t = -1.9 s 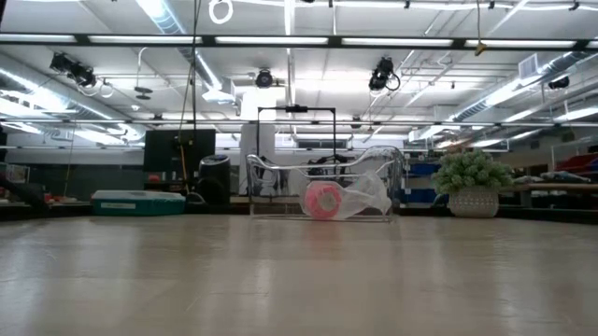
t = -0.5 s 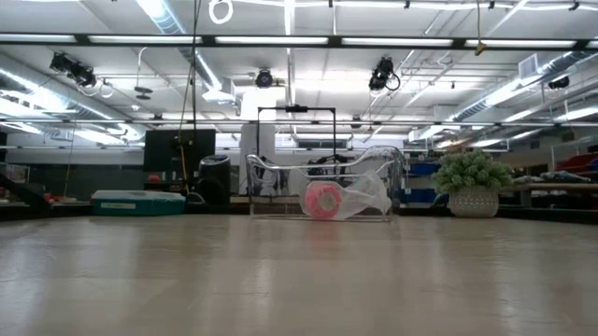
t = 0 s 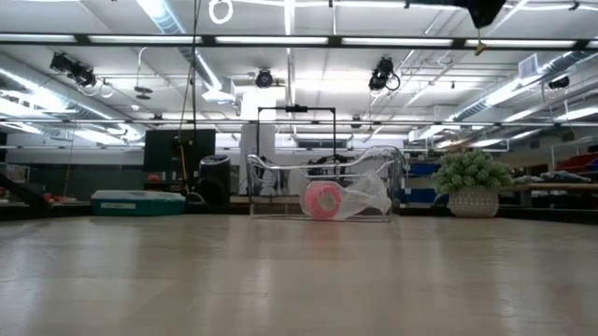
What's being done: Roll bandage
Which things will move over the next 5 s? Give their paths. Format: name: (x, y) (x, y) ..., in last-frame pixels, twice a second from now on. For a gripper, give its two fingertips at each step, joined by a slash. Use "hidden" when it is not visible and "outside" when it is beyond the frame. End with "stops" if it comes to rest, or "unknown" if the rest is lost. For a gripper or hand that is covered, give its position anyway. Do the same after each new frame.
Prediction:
green bandage: hidden (448, 19) (437, 34) hidden hidden hidden (556, 112) (508, 106) (448, 99) (399, 94) (397, 98)
robot's right gripper: outside/(406, 2) outside/(414, 34) (422, 6)/(416, 54) (420, 53)/(418, 89) (418, 81)/(419, 112) (418, 28)/(408, 63) outside outside outside outside/(408, 13) (382, 44)/(397, 57)

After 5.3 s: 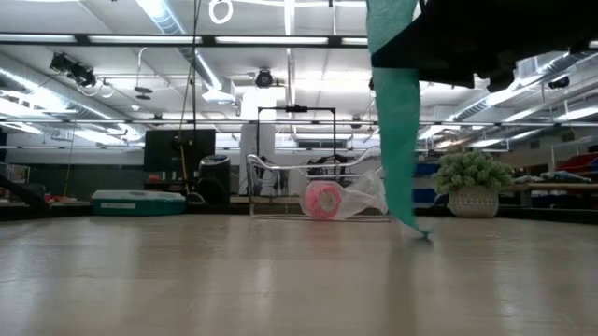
green bandage: (396, 101) (410, 103) (454, 114) hidden hidden hidden hidden hidden hidden (421, 19) (410, 48)
robot's right gripper: (374, 63)/(389, 73) (363, 77)/(364, 78) (399, 75)/(399, 75) outside outside outside outside outside outside outside/(377, 23) (412, 28)/(406, 81)

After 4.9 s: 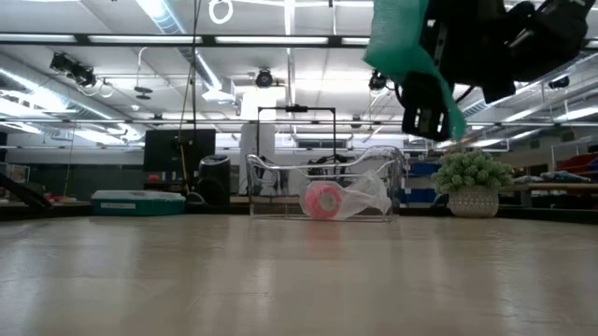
green bandage: (406, 49) (423, 45) (564, 35) (467, 103) (425, 95) (420, 87) (416, 80) (418, 81) (440, 76) (495, 64) (559, 3)
robot's right gripper: (396, 18)/(388, 73) (425, 15)/(414, 63) (402, 31)/(386, 75) outside/(417, 2) outside outside (385, 47)/(384, 48) (395, 86)/(395, 86) (401, 48)/(401, 48) outside outside

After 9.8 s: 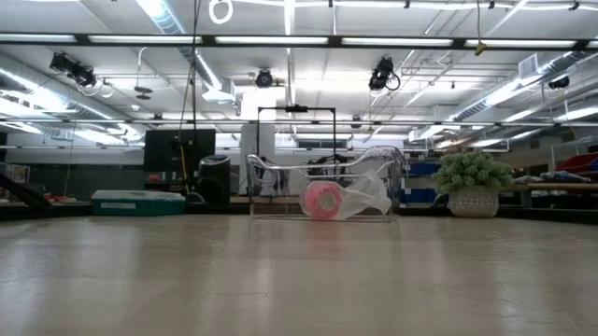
green bandage: hidden (375, 7) (390, 13) hidden hidden hidden hidden hidden hidden hidden hidden

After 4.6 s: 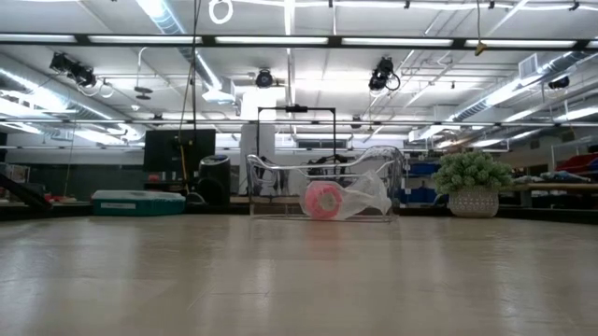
green bandage: hidden hidden (357, 37) (411, 34) hidden hidden hidden hidden hidden hidden hidden

